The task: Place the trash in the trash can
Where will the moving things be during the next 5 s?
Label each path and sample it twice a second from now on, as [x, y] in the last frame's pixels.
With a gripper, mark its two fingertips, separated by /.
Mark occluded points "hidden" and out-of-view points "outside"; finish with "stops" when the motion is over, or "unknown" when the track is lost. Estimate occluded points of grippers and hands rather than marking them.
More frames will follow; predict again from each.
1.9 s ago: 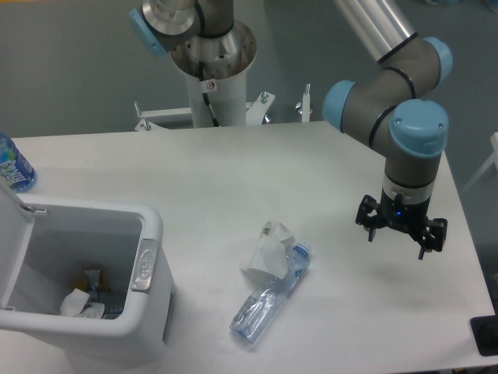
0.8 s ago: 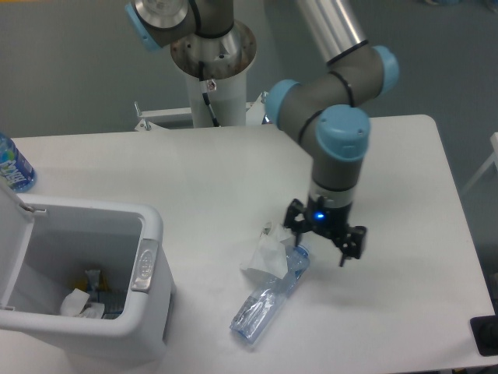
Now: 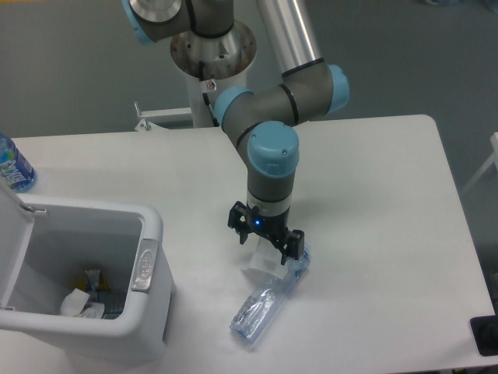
crumpled white paper: [268, 252] [268, 252] [260, 258] [256, 262] [248, 274] [216, 270] [131, 259] [108, 278] [114, 287] stops
gripper: [283, 261]/[246, 242] [282, 256]/[245, 237] [259, 251]/[259, 251] [257, 254]/[257, 254] [254, 265]/[254, 265] [236, 273]/[236, 273] [126, 245]/[126, 245] [121, 263]/[63, 222] [189, 270]/[129, 236] [303, 316]/[251, 299] [308, 329]/[261, 312]

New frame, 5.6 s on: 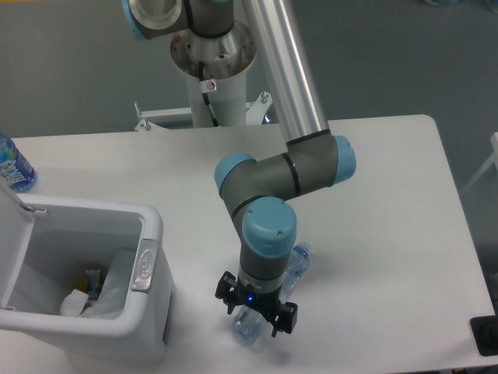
clear empty plastic bottle: [271, 295] [275, 294] [279, 293] [279, 296] [267, 310] [215, 305] [111, 275] [44, 261] [90, 291] [92, 302] [91, 303]
gripper: [274, 332]/[233, 311] [274, 336]/[235, 315] [263, 326]/[245, 315] [282, 330]/[270, 324] [277, 346]/[262, 338] [232, 314]/[213, 301] [82, 285]/[65, 266] [14, 292]/outside [33, 294]/outside [120, 279]/[67, 220] [263, 295]/[205, 260]

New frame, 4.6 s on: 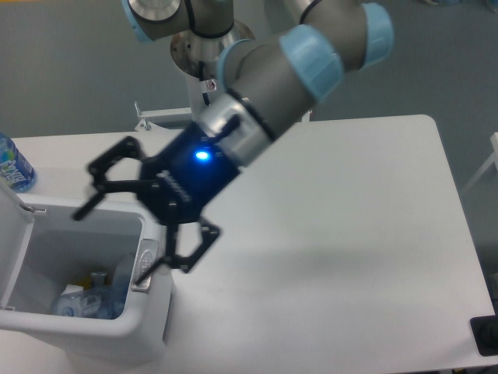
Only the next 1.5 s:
gripper: [138, 279]/[84, 222] [276, 296]/[218, 265] [356, 279]/[304, 262] [408, 259]/[358, 243]

